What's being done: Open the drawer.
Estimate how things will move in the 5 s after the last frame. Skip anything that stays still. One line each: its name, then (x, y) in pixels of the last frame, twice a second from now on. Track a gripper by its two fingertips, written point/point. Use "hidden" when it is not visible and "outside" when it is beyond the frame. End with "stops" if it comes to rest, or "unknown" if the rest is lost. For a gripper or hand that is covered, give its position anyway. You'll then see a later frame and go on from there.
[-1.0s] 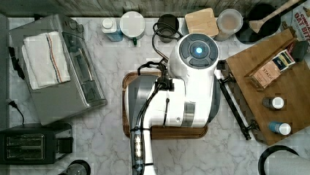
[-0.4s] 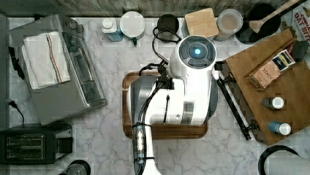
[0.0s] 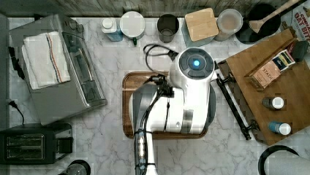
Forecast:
gripper: (188, 93)/(166, 85) (190, 92)/(168, 96) (207, 92)/(187, 102) (237, 97)/(215, 105) (245, 97)/(223, 104) (243, 98)/(223, 107) (239, 102)/(220, 111) (241, 99)/(222, 107) (238, 101)/(219, 109) (235, 104)/(217, 112) (232, 105)/(214, 114)

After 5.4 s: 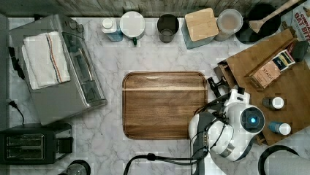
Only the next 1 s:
wooden drawer with black handle: (256, 95) (238, 105) (228, 111)
gripper: (229, 106)/(211, 115) (211, 116)/(193, 124) (193, 124)/(175, 131)

